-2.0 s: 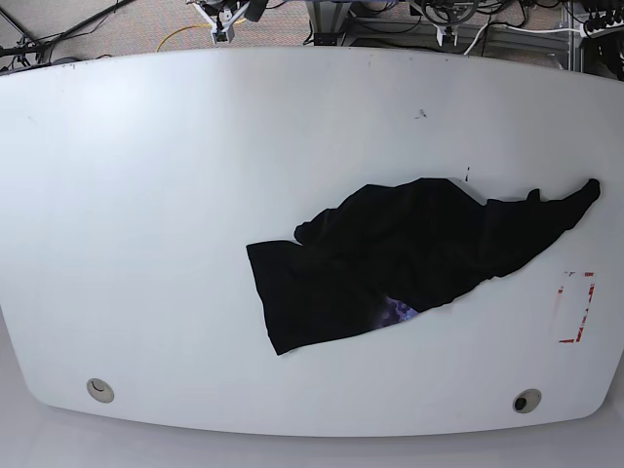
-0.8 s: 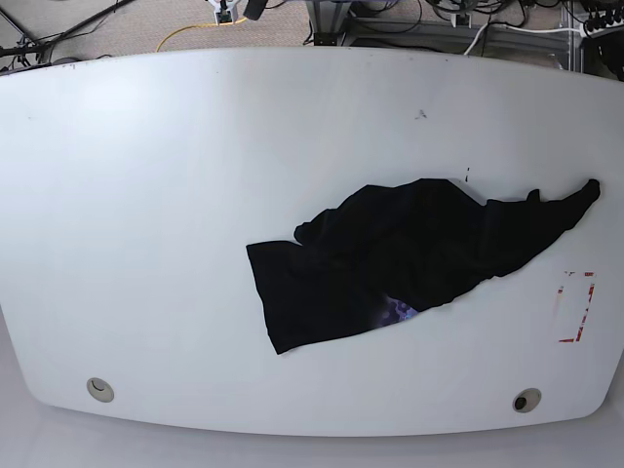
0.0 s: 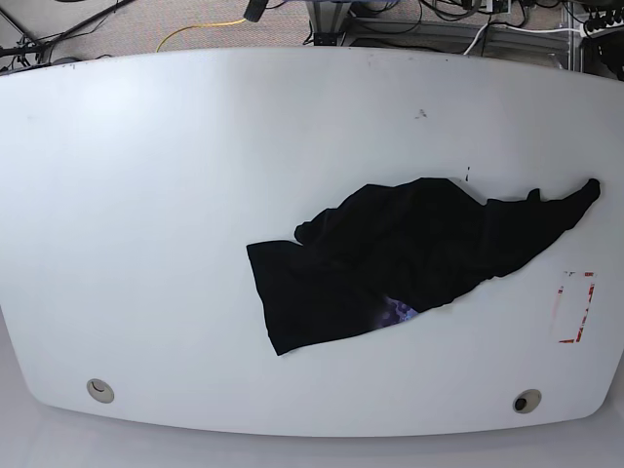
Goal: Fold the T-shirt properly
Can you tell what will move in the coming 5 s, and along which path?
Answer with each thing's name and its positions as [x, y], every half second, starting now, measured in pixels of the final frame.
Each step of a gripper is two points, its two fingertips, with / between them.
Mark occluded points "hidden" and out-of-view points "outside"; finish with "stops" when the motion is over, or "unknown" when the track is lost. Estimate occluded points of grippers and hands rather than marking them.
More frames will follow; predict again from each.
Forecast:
black printed T-shirt: [402, 255] [402, 255] [402, 255] [402, 255] [402, 255] [402, 255] [402, 255] [402, 255] [403, 255] [399, 250] [373, 231]
robot's left gripper: [504, 14]/[477, 11] [527, 38]/[497, 33] [530, 57]/[498, 52] [530, 57]/[485, 52] [531, 67]/[486, 63] [532, 81]/[487, 79] [534, 99]/[488, 97] [536, 115]/[490, 114] [535, 120]/[489, 119] [532, 124]/[487, 123] [561, 130]/[516, 133]
robot's right gripper: outside [229, 21]/[207, 22] [223, 95]/[200, 98] [236, 186]/[209, 196] [247, 264]/[212, 275] [271, 300]/[240, 308] [300, 327]/[272, 329] [261, 315]/[233, 315] [294, 299]/[266, 300] [288, 294]/[286, 294] [236, 253]/[234, 254]

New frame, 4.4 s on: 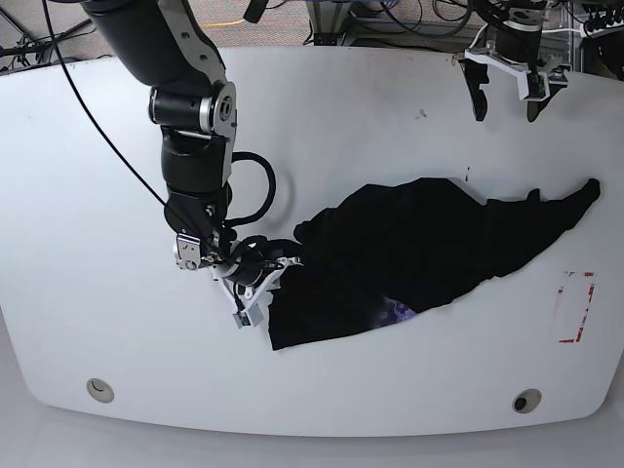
black printed T-shirt: [404, 254] [378, 235] [353, 216] [342, 208] [340, 206] [342, 221] [350, 261] [357, 302] [338, 335] [326, 301] [346, 215]
robot's left gripper: [532, 122]/[487, 121] [543, 129]/[497, 128] [570, 167]/[515, 176] [510, 231]/[456, 235] [482, 230]/[433, 229] [465, 251]/[462, 251] [503, 273]/[500, 273] [519, 321]/[516, 320] [545, 381]/[542, 380] [514, 286]/[512, 284] [501, 192]/[499, 191]
robot's right gripper: [294, 292]/[285, 293] [243, 267]/[241, 268] [225, 204]/[223, 205] [226, 191]/[224, 192] [224, 194]/[222, 194] [222, 192]/[221, 193] [189, 248]/[187, 249] [152, 345]/[149, 345] [104, 433]/[102, 433] [115, 355]/[113, 355] [144, 243]/[142, 243]

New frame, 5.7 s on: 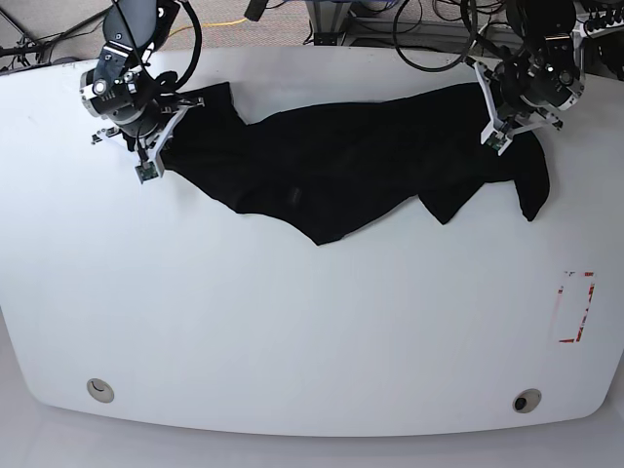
black printed T-shirt: [353, 159] [353, 151] [355, 169] [360, 227] [360, 274] [334, 279] [319, 266] [337, 194] [330, 182] stops
robot's left gripper: [490, 117]/[488, 116] [500, 119]/[498, 118] [518, 159]/[515, 158] [521, 235]/[518, 234] [532, 345]/[530, 344] [534, 395]/[531, 394] [499, 282]/[497, 281] [491, 181]/[489, 180] [503, 171]/[479, 157] stops
robot's right gripper: [166, 148]/[165, 148] [162, 137]/[160, 138] [159, 150]/[158, 151] [145, 199]/[144, 200] [114, 286]/[113, 286] [78, 354]/[76, 354] [110, 260]/[109, 260] [140, 172]/[137, 173] [165, 164]/[125, 171] [216, 209]/[181, 219] [238, 208]/[205, 221]

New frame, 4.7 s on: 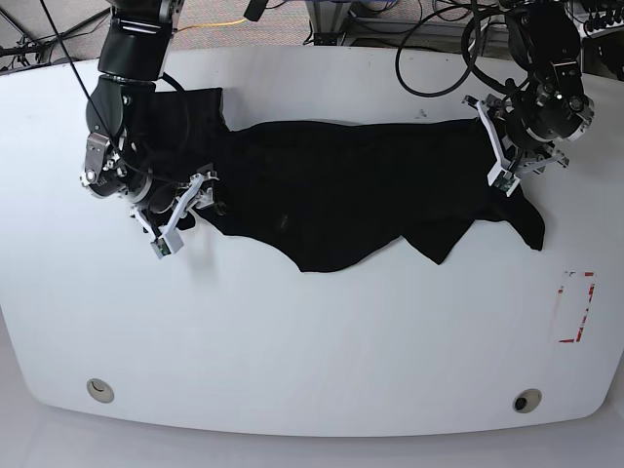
black printed T-shirt: [330, 181] [331, 181] [336, 180] [339, 179] [339, 179] [339, 180] [338, 181] [337, 181] [342, 252] [339, 330] [341, 318]
robot's left gripper: [502, 168]/[479, 154] [501, 179]/[477, 165] [551, 209]/[523, 199] [608, 214]/[580, 216] [581, 225]/[557, 230] [546, 239]/[526, 246] [546, 245]/[543, 248] [547, 261]/[546, 261] [557, 288]/[556, 287] [594, 377]/[593, 377] [595, 319]/[593, 319]
robot's right gripper: [229, 216]/[195, 227] [247, 207]/[225, 217] [244, 206]/[241, 207] [243, 206]/[240, 208] [243, 206]/[240, 207] [243, 206]/[240, 208] [243, 206]/[240, 208] [238, 222]/[236, 223] [206, 305]/[203, 307] [149, 405]/[146, 406] [126, 366]/[123, 367]

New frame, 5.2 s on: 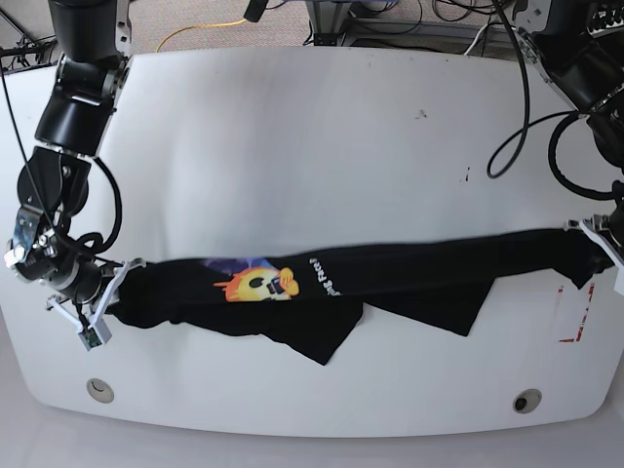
black printed T-shirt: [345, 288] [333, 230] [341, 216] [341, 216] [341, 216] [341, 216] [338, 217] [331, 219] [331, 214] [333, 208] [326, 202]
robot's left gripper: [594, 281]/[593, 281] [580, 205]/[578, 205] [570, 176]/[569, 176] [570, 174]/[568, 173] [569, 174]/[568, 173] [569, 173]/[568, 173] [569, 173]/[568, 173] [547, 176]/[546, 175] [551, 199]/[549, 198] [556, 236]/[555, 235] [554, 227]/[553, 227]
robot's right gripper: [126, 317]/[123, 318] [147, 213]/[145, 213] [169, 175]/[138, 182] [202, 241]/[162, 256] [237, 293]/[201, 305] [254, 288]/[221, 296] [283, 289]/[250, 298] [265, 292]/[264, 293] [199, 268]/[197, 269] [160, 231]/[158, 231] [149, 169]/[147, 170]

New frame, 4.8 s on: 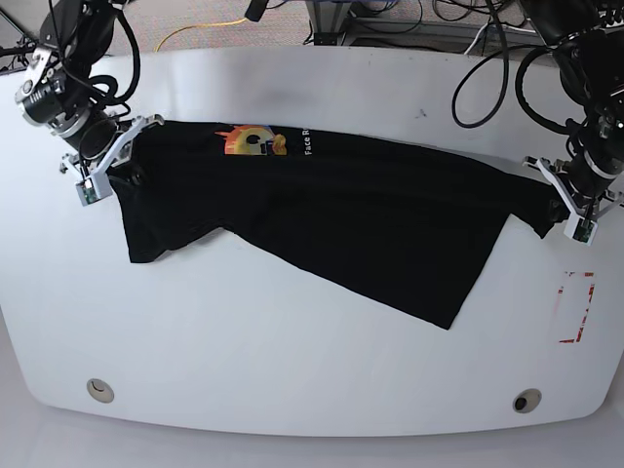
black printed T-shirt: [331, 206] [316, 196] [312, 198] [304, 207] [296, 255] [324, 358] [353, 409] [335, 367] [317, 297] [315, 253] [315, 244]
robot's left gripper: [555, 229]/[553, 228] [536, 229]/[535, 228] [535, 229]/[533, 229] [514, 270]/[512, 269] [521, 353]/[519, 353] [591, 450]/[589, 449] outside [583, 435]/[581, 435] [552, 296]/[551, 296] [542, 192]/[541, 192] [530, 213]/[529, 213]
robot's right gripper: [150, 187]/[148, 187] [127, 133]/[125, 134] [122, 121]/[120, 122] [120, 206]/[119, 206] [107, 318]/[105, 319] [96, 447]/[95, 448] outside [86, 399]/[84, 399] [118, 265]/[117, 266] [139, 186]/[137, 187] [142, 204]/[141, 205]

